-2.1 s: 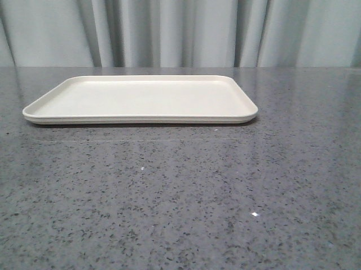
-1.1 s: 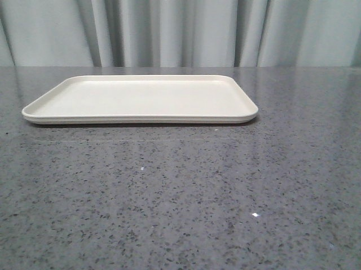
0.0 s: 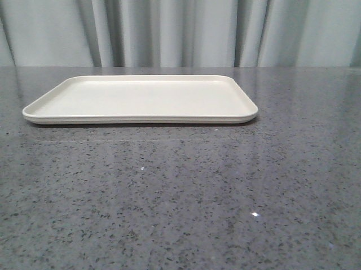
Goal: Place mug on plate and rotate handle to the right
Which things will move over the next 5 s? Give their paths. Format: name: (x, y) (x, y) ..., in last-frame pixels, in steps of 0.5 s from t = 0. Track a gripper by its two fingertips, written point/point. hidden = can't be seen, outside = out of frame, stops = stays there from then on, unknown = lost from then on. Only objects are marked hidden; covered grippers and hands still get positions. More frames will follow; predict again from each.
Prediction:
white smiley mug with black handle: hidden hidden hidden hidden hidden hidden (1, 73) (52, 24) (127, 46) (130, 65) (138, 73)
left gripper: outside outside outside outside outside outside outside outside (90, 28)/(99, 25) (96, 48)/(105, 46) (105, 56)/(114, 55)

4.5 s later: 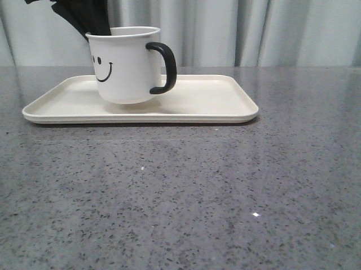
white smiley mug with black handle: (130, 65) (138, 73) (142, 77) stops
left gripper: (96, 48)/(105, 46) (105, 56)/(114, 55) (110, 60)/(119, 59) (98, 59)/(131, 56) (91, 7)/(125, 3) outside outside outside outside outside outside

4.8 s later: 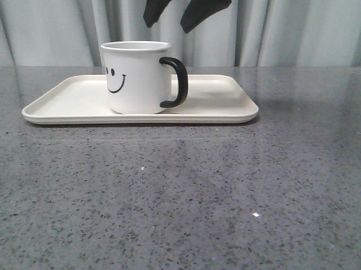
white smiley mug with black handle: (142, 78) (140, 77) (138, 74) (154, 49) (169, 40) (159, 62) (152, 73) (151, 76) stops
right gripper: (149, 26)/(186, 32) (153, 44)/(174, 47) (155, 55)/(163, 55) outside outside (159, 38)/(166, 37) (152, 51)/(159, 50) (151, 55)/(159, 54) (150, 58)/(160, 56) (148, 57)/(162, 55) outside

